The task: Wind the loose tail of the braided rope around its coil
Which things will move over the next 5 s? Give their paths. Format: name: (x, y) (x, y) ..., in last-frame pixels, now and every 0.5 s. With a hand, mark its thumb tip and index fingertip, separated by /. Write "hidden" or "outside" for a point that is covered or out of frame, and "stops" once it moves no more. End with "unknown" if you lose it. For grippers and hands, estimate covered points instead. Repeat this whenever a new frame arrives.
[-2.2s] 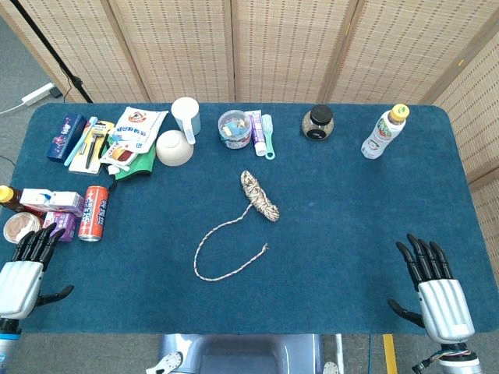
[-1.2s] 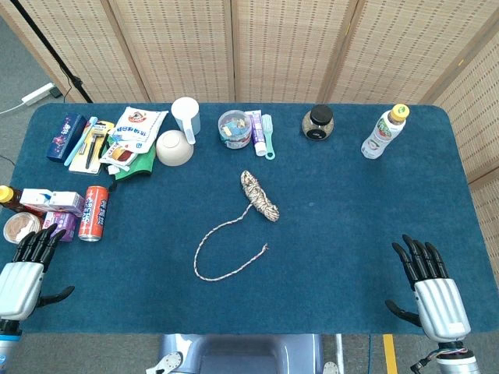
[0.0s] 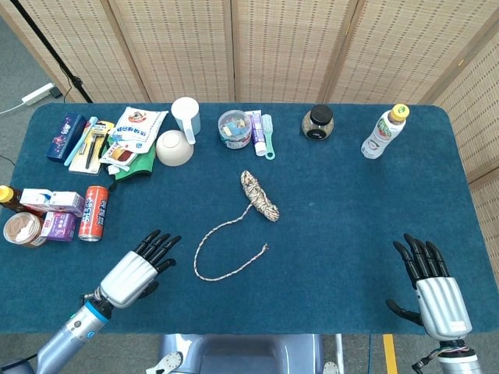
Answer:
braided rope coil with tail: (251, 210) (251, 210) (251, 210) (251, 210) (251, 210) (251, 210) (250, 208) (247, 204) (240, 202) (231, 206) (232, 207)
left robot hand: (157, 284)/(174, 263) (182, 280)/(195, 266) (191, 278)/(202, 268) (196, 275)/(204, 268) (199, 274)/(204, 269) (197, 272)/(202, 266) (188, 260)/(193, 254) (170, 234)/(174, 229) (154, 211)/(157, 206) (150, 202)/(153, 197) (163, 205)/(166, 201)
right robot hand: (387, 301)/(394, 242) (386, 300)/(394, 241) (386, 300)/(393, 241) (385, 300)/(392, 241) (384, 300)/(391, 241) (384, 300)/(391, 241) (380, 298)/(386, 240) (360, 280)/(361, 222) (318, 253)/(314, 196) (278, 245)/(272, 189) (257, 238)/(255, 187)

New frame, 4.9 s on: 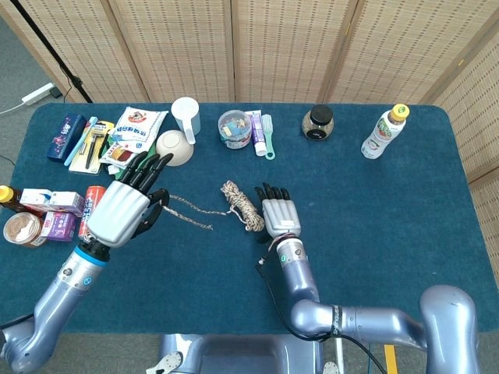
braided rope coil with tail: (232, 207) (231, 207) (230, 206) (228, 207) (224, 211) (217, 224) (208, 245) (202, 252) (199, 247) (199, 233) (207, 208)
left robot hand: (162, 206)/(165, 201) (165, 204)/(168, 199) (160, 201)/(163, 197) (158, 200)/(162, 196) (163, 200)/(166, 195) (177, 198)/(180, 193) (192, 186)/(196, 182) (192, 169)/(195, 165) (180, 162)/(183, 158) (175, 175)/(178, 170) (182, 192)/(186, 187)
right robot hand: (258, 239)/(256, 188) (252, 235)/(253, 185) (248, 230)/(251, 186) (247, 224)/(249, 198) (243, 221)/(245, 204) (234, 235)/(232, 217) (223, 257)/(217, 238) (216, 266)/(211, 247) (214, 263)/(210, 245) (213, 248)/(209, 229) (219, 222)/(217, 204)

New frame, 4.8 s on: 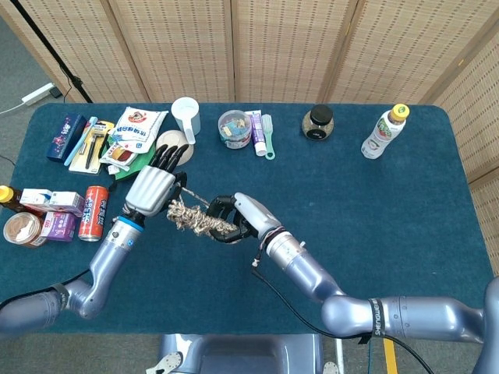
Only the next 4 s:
braided rope coil with tail: (200, 218) (217, 193) (226, 193) (221, 214) (211, 235) (198, 243) (197, 228) (207, 208) (215, 201)
left robot hand: (180, 188)/(184, 183) (184, 198)/(188, 194) (194, 204)/(198, 199) (204, 197)/(207, 192) (202, 186)/(205, 182) (197, 185)/(201, 181) (190, 192)/(194, 187) (187, 200)/(191, 195) (188, 206)/(192, 200)
right robot hand: (212, 232)/(209, 213) (228, 207)/(229, 189) (235, 206)/(237, 188) (232, 226)/(232, 209) (223, 248)/(221, 232) (210, 259)/(206, 241) (209, 243)/(206, 224) (219, 222)/(217, 204) (225, 214)/(225, 196)

